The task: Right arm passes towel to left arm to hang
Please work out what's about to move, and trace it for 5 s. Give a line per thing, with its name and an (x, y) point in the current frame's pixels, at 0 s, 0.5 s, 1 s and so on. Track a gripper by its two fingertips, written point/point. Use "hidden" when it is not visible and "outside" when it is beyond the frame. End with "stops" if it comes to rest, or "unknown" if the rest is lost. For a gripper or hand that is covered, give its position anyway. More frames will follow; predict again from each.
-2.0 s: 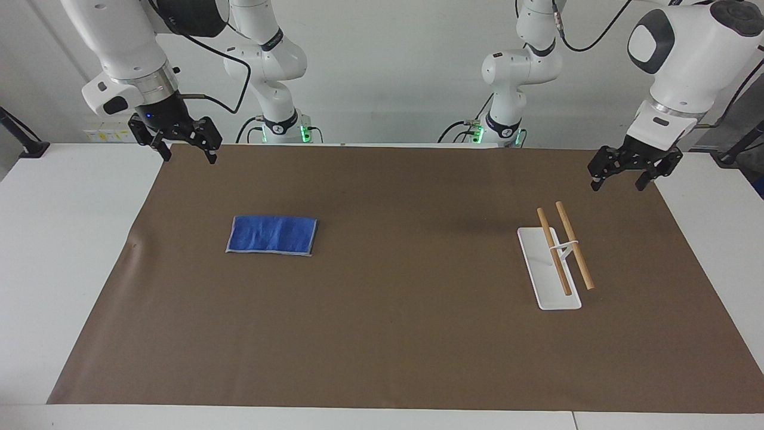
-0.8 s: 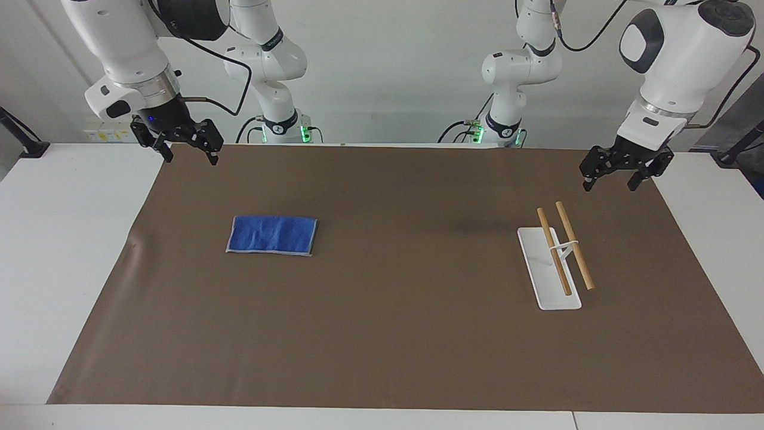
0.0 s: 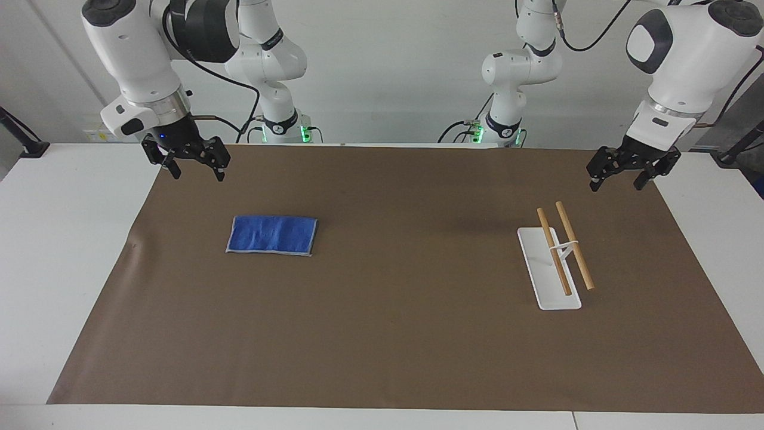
blue towel: (272, 235) (272, 235) (272, 235) (272, 235) (273, 237) (275, 239) (285, 247) (306, 247) (331, 238) (386, 227) (418, 215)
robot's left gripper: (596, 188)/(637, 186) (596, 188)/(637, 186) (596, 188)/(637, 186) (596, 188)/(637, 186) (596, 188)/(637, 186) (596, 188)/(637, 186) (596, 188)/(637, 186) (592, 188)/(633, 187) (583, 187)/(625, 187) (561, 199)/(592, 196) (540, 232)/(544, 220)
robot's right gripper: (179, 176)/(220, 178) (208, 218)/(244, 219) (231, 240)/(264, 240) (237, 237)/(268, 238) (241, 238)/(269, 238) (254, 240)/(259, 241) (266, 240)/(267, 240) (292, 238)/(294, 238) (321, 232)/(322, 232) (368, 224)/(369, 224) (400, 214)/(400, 214)

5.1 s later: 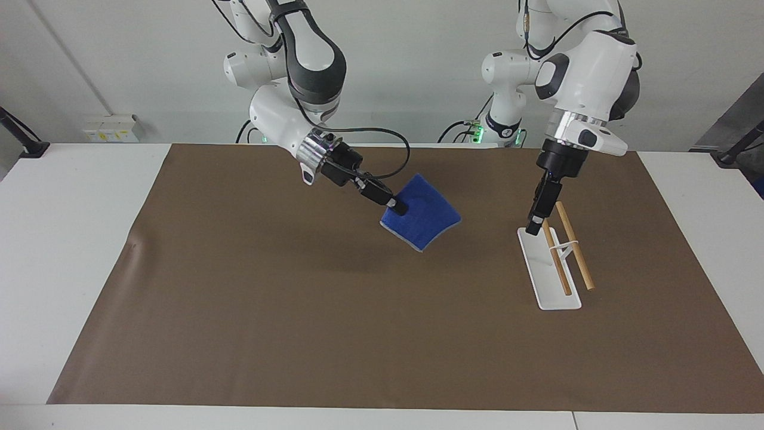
blue towel: (421, 213) (430, 213) (436, 213) (434, 216) (451, 245) (516, 261) (574, 261) (584, 250) (574, 252) stops
robot's left gripper: (535, 232)/(536, 220) (474, 223)/(478, 213) (459, 225)/(462, 216) (470, 232)/(470, 231) (489, 238)/(489, 238) (544, 253)/(544, 252) (614, 251)/(614, 251) (646, 239)/(646, 239) (629, 245)/(629, 245) (624, 253)/(624, 253) (643, 261)/(644, 247)
robot's right gripper: (404, 212)/(403, 212) (409, 213)/(409, 213) (416, 214)/(415, 215) (416, 215)/(415, 216) (407, 222)/(402, 227) (363, 243)/(373, 244) (316, 259)/(344, 256) (278, 263)/(315, 260) (237, 242)/(275, 244) (216, 201)/(255, 204) (179, 167)/(219, 171)

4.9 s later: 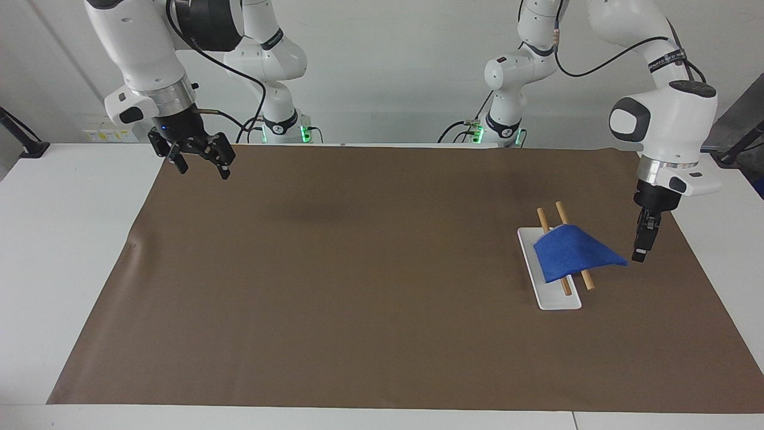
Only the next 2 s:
robot's left gripper: (640, 260)/(641, 248) (650, 257)/(650, 237) (624, 223)/(634, 204) (599, 183)/(631, 172) (606, 170)/(646, 165)

